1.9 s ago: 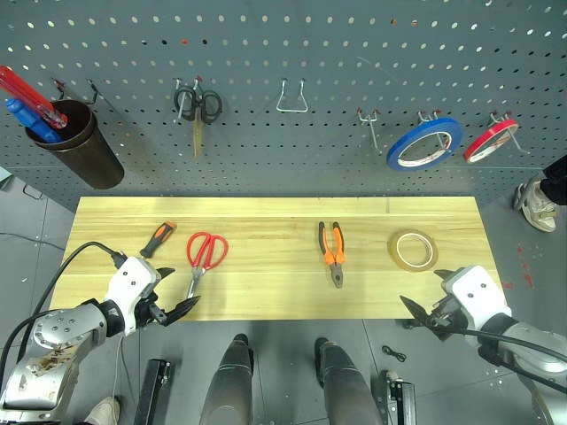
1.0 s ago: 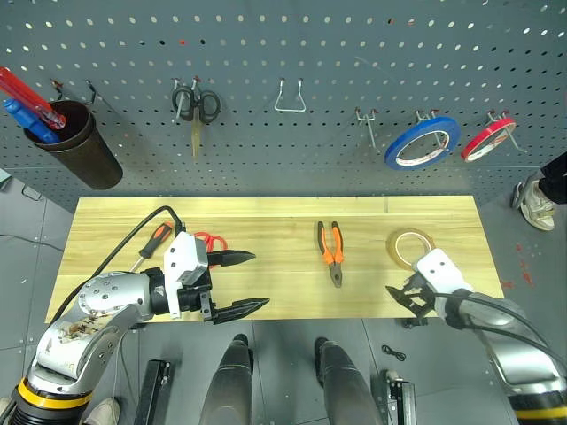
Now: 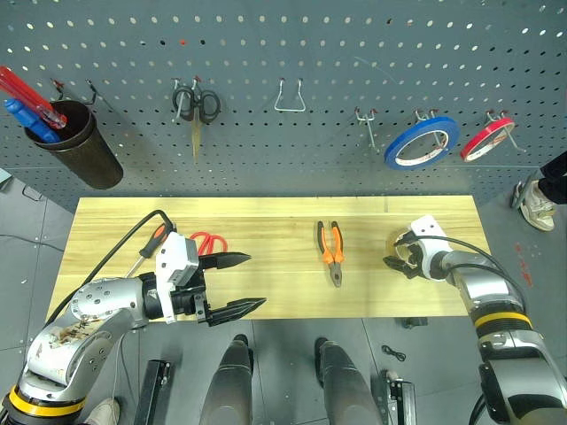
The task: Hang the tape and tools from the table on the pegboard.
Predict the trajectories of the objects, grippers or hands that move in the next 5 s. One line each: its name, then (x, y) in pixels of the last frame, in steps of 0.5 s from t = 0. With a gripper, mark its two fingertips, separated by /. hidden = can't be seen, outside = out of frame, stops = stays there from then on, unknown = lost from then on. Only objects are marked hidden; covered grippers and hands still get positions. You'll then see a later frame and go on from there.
yellow tape roll: (412, 250) (410, 254) (413, 226) (396, 174) (377, 162) (366, 153) (366, 152) (364, 155) stops
left gripper: (252, 257)/(267, 298) (248, 256)/(265, 296) (245, 242)/(264, 275) (246, 212)/(268, 235) (237, 193)/(262, 208) (235, 192)/(260, 207) (231, 204)/(255, 223) (200, 251)/(223, 278) (181, 271)/(207, 296) (178, 278)/(205, 302) (178, 280)/(205, 305)
right gripper: (383, 259)/(395, 243) (392, 272)/(399, 263) (395, 251)/(400, 244) (371, 212)/(377, 200) (356, 198)/(362, 187) (348, 203)/(359, 178) (352, 228)/(369, 190) (342, 258)/(358, 241) (323, 258)/(332, 231) (315, 251)/(321, 221) (314, 248)/(321, 226)

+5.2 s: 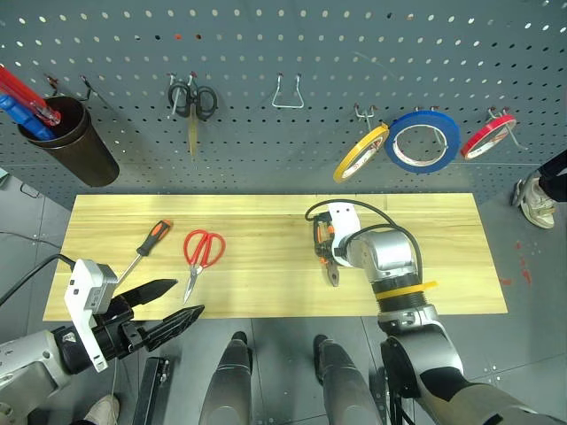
orange and black pliers: (329, 252) (317, 195) (311, 120) (318, 49) (307, 40) (296, 31) (283, 50) (287, 66) stops
left gripper: (178, 281)/(206, 305) (181, 246)/(210, 266) (183, 208)/(215, 223) (180, 183)/(214, 193) (175, 172)/(210, 182) (170, 160)/(205, 172) (171, 165)/(205, 177) (171, 166)/(205, 179) (168, 186)/(203, 199) (166, 210)/(201, 225) (156, 244)/(193, 258)
right gripper: (315, 248)/(322, 230) (300, 201)/(324, 179) (289, 131)/(331, 108) (288, 47)/(341, 25) (277, 35)/(329, 15) (267, 22)/(317, 4) (256, 52)/(304, 40) (252, 77)/(308, 53) (271, 102)/(323, 74) (296, 133)/(341, 100) (297, 195)/(328, 150)

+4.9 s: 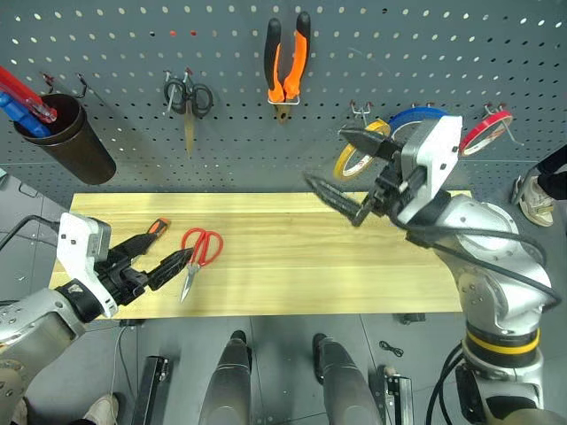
red-handled scissors: (198, 259) (198, 259) (198, 259) (198, 259) (195, 260) (196, 261) (204, 256) (214, 220) (223, 184) (202, 168) (182, 152)
left gripper: (158, 234)/(195, 249) (156, 275)/(190, 286) (172, 280)/(204, 289) (178, 276)/(210, 281) (179, 273)/(205, 277) (185, 273)/(193, 276) (190, 270)/(199, 274) (203, 239)/(211, 243) (215, 208)/(223, 212) (197, 193)/(205, 199) (181, 179)/(188, 187)
right gripper: (303, 174)/(338, 130) (274, 265)/(291, 215) (254, 279)/(269, 229) (247, 271)/(264, 223) (247, 269)/(265, 224) (247, 267)/(265, 223) (256, 259)/(276, 215) (278, 228)/(305, 184) (300, 197)/(334, 153) (295, 196)/(328, 151) (290, 196)/(322, 151)

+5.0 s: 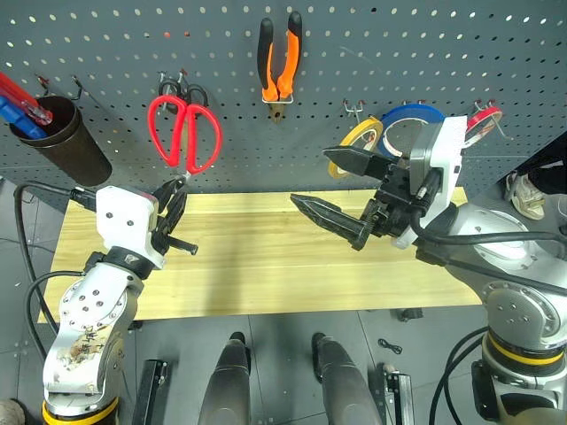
orange and black pliers: (277, 66) (277, 66) (277, 66) (277, 66) (277, 66) (277, 66) (277, 66) (277, 66) (279, 66) (283, 66) (289, 66)
red-handled scissors: (182, 152) (182, 148) (178, 127) (184, 119) (184, 119) (184, 120) (183, 119) (183, 119) (184, 117) (187, 114) (191, 111)
orange and black screwdriver: hidden hidden hidden hidden hidden (139, 251) (142, 257) (149, 264) (160, 228) (154, 140) (117, 81)
left gripper: (181, 179)/(188, 187) (179, 173)/(191, 180) (166, 171)/(200, 185) (156, 209)/(197, 228) (144, 217)/(179, 234) (131, 226)/(161, 240) (146, 236)/(167, 248) (157, 248)/(168, 256) (169, 214)/(177, 222) (156, 127)/(167, 136) (117, 66)/(130, 75)
right gripper: (290, 196)/(322, 151) (289, 190)/(322, 144) (285, 186)/(317, 140) (270, 187)/(300, 135) (244, 212)/(269, 163) (218, 238)/(237, 190) (224, 238)/(245, 192) (237, 239)/(258, 195) (237, 218)/(261, 170) (225, 174)/(256, 123) (222, 155)/(255, 105)

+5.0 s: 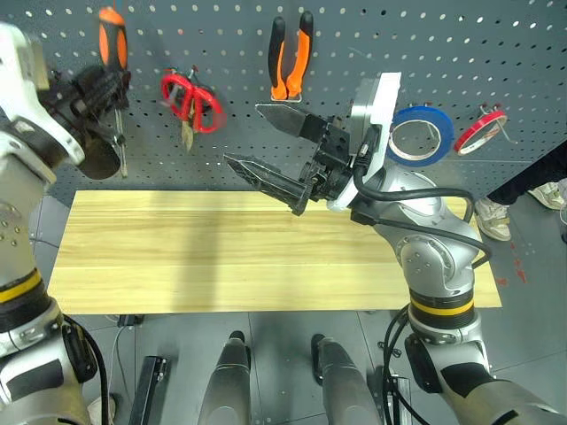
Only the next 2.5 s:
orange and black screwdriver: (117, 81) (97, 51) (4, 9) (22, 44) (71, 93) (79, 92)
left gripper: (117, 66)/(130, 75) (94, 24)/(110, 32) outside (12, 24)/(26, 25) (61, 65)/(71, 62) (71, 58)/(128, 75)
right gripper: (222, 155)/(255, 105) (221, 151)/(252, 102) (210, 133)/(245, 82) (214, 134)/(248, 83) (212, 142)/(245, 90) (252, 160)/(281, 114)

